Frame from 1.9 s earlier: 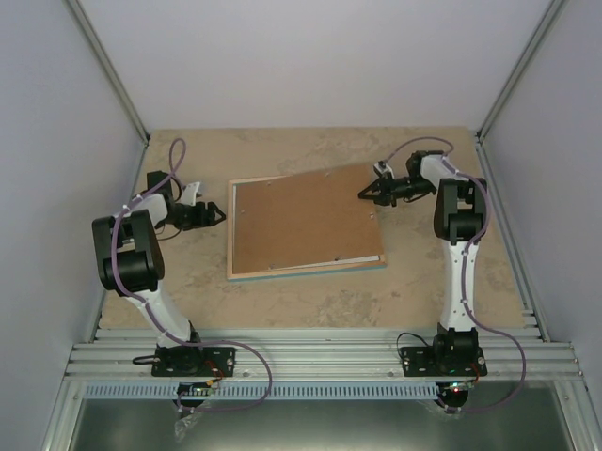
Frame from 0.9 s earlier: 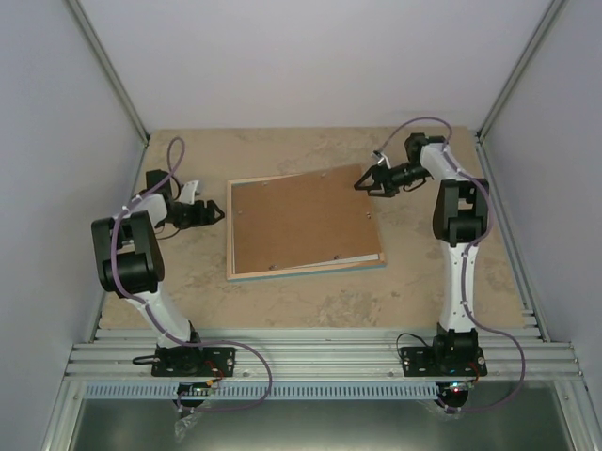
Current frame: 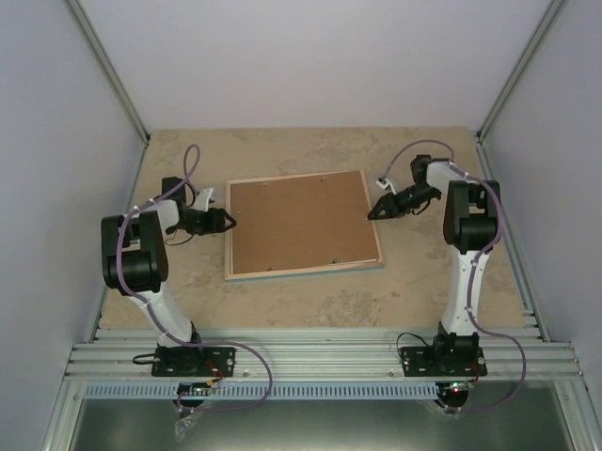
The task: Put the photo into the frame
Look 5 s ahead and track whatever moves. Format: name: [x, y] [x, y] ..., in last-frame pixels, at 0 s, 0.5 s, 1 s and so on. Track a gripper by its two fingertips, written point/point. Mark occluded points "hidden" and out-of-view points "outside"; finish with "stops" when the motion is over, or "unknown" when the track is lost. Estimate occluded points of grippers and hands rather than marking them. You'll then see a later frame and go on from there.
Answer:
wooden picture frame: [300, 224] [299, 224] [300, 224] [301, 224] [302, 225] [304, 227] [305, 228] [308, 231] [317, 237] stops
brown backing board: [300, 222] [299, 223] [301, 223] [302, 223] [303, 224] [305, 226] [305, 227] [308, 230] [317, 237] stops
robot's left gripper: [223, 226]/[236, 224] [226, 226]/[238, 225] [228, 227]/[240, 226] [228, 227]/[240, 226] [228, 227]/[241, 225] [228, 228]/[244, 225] [230, 235]/[245, 230] [230, 235]/[245, 230] [243, 240]/[258, 240] [232, 208]/[252, 213] [232, 218]/[254, 222]
robot's right gripper: [369, 218]/[374, 218] [366, 224]/[374, 220] [381, 219]/[389, 216] [379, 225]/[387, 221] [379, 228]/[390, 220] [379, 228]/[391, 221] [379, 232]/[393, 225] [377, 233]/[391, 225] [386, 249]/[395, 240] [376, 208]/[385, 195] [314, 215]/[316, 211]

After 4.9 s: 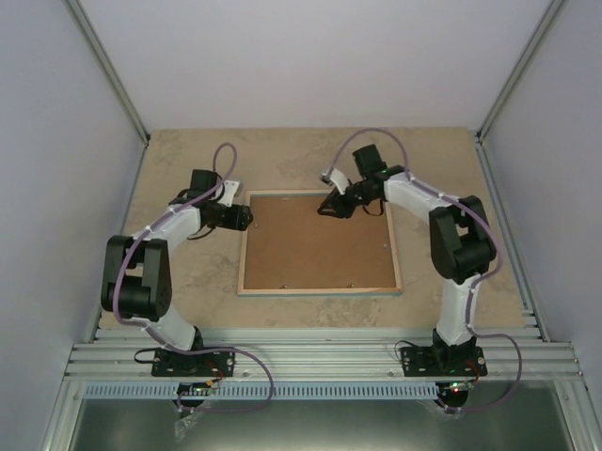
robot's left gripper: [231, 215]/[252, 218] [242, 224]/[264, 229] [240, 220]/[258, 223] [239, 219]/[249, 221] [234, 207]/[258, 215] [265, 183]/[277, 201] [281, 186]/[284, 202] [282, 186]/[283, 195] [281, 185]/[282, 196] [284, 188]/[283, 200] [286, 190]/[285, 194]
robot's right gripper: [319, 211]/[323, 206] [309, 226]/[310, 224] [310, 225]/[311, 224] [310, 225]/[312, 223] [313, 227]/[315, 224] [314, 207]/[316, 206] [314, 215]/[315, 214] stops

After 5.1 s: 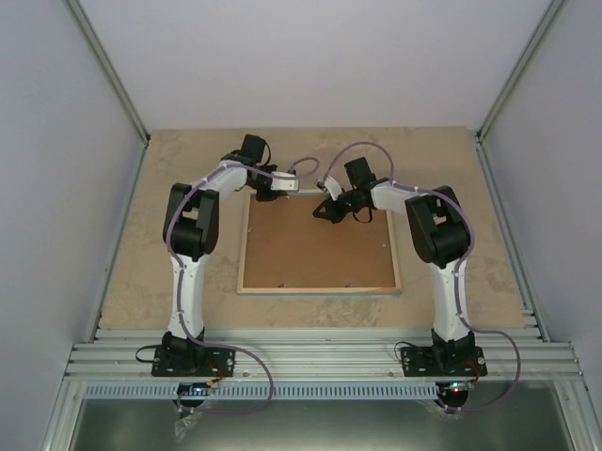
robot's left gripper: [286, 190]/[286, 194] [284, 176]/[287, 191] [278, 172]/[283, 189] [282, 186]/[288, 201] [282, 190]/[286, 202] [282, 186]/[288, 201] [269, 158]/[287, 186] [233, 190]/[263, 204] [211, 205]/[243, 209] stops
robot's right gripper: [315, 215]/[316, 215] [323, 209]/[329, 202] [351, 188]/[360, 174] [346, 203]/[352, 188] [343, 194]/[345, 188] [344, 194]/[349, 185] [376, 191]/[390, 175] [387, 241]/[405, 228] [382, 245]/[401, 240] [381, 244]/[396, 241] [388, 243]/[394, 242]

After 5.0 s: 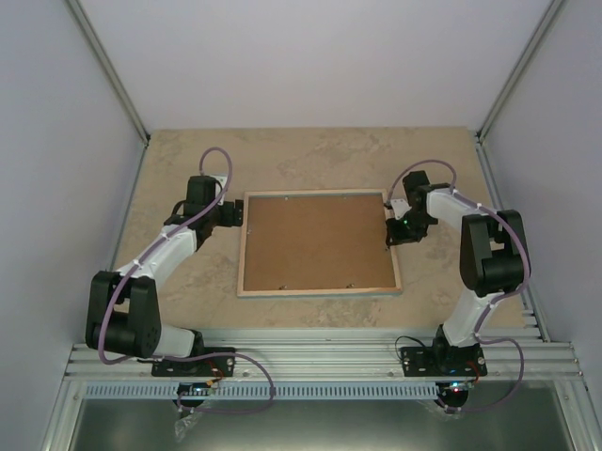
wooden picture frame: [318, 242] [316, 239] [319, 233] [322, 239] [324, 241] [324, 241] [323, 242] [316, 243] [304, 263] stops
brown backing board: [318, 242] [316, 239] [319, 233] [322, 239] [324, 241] [324, 241] [323, 242] [316, 243] [304, 263] stops
robot's left gripper: [207, 203]/[240, 206] [219, 199]/[249, 212] [234, 193]/[259, 205] [237, 214]/[259, 219] [237, 218]/[259, 223] [236, 220]/[259, 224] [236, 222]/[259, 225] [237, 219]/[260, 224] [235, 228]/[258, 231] stops
robot's right gripper: [388, 243]/[394, 242] [379, 221]/[384, 219] [361, 182]/[363, 178] [354, 167]/[365, 153] [349, 189]/[360, 178] [355, 186]/[360, 181] [356, 186]/[361, 180] [348, 184]/[349, 182] [312, 186]/[315, 165] [357, 227]/[358, 215] [351, 237]/[352, 228]

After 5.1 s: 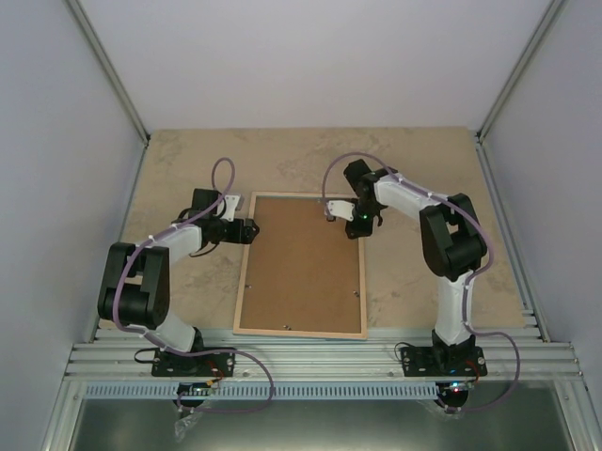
wooden picture frame: [303, 264] [303, 264] [303, 264] [304, 261] [304, 261] [306, 257] [306, 254] stops
brown backing board: [303, 264] [303, 264] [303, 264] [304, 261] [304, 261] [306, 257] [306, 254] stops
robot's right gripper: [351, 237]/[352, 229] [352, 235]/[352, 232] [352, 234]/[352, 231] [354, 233]/[352, 225] [354, 233]/[354, 230] [356, 228]/[355, 225] [364, 220]/[362, 197] [360, 282]/[357, 267] [359, 286]/[357, 278] [357, 278]/[357, 278] [360, 269]/[362, 245]

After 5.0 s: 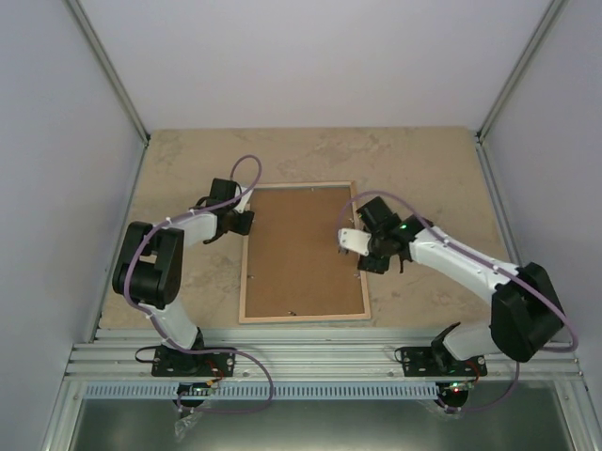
robot's left gripper: [235, 216]/[250, 221] [234, 213]/[255, 223] [325, 247]/[328, 266] [348, 268]/[349, 281] [353, 274]/[353, 276] [349, 268]/[350, 273] [347, 264]/[347, 272] [346, 266]/[346, 276] [345, 267]/[342, 283] [355, 266]/[354, 278] [356, 255]/[357, 266]
robot's right gripper: [363, 265]/[367, 241] [367, 242]/[378, 230] [359, 242]/[365, 242] [355, 251]/[358, 251] [357, 249]/[358, 250] [357, 249]/[357, 249] [356, 251]/[356, 251] [355, 253]/[355, 253] [359, 259]/[361, 259] [358, 260]/[359, 260] [371, 241]/[374, 242]

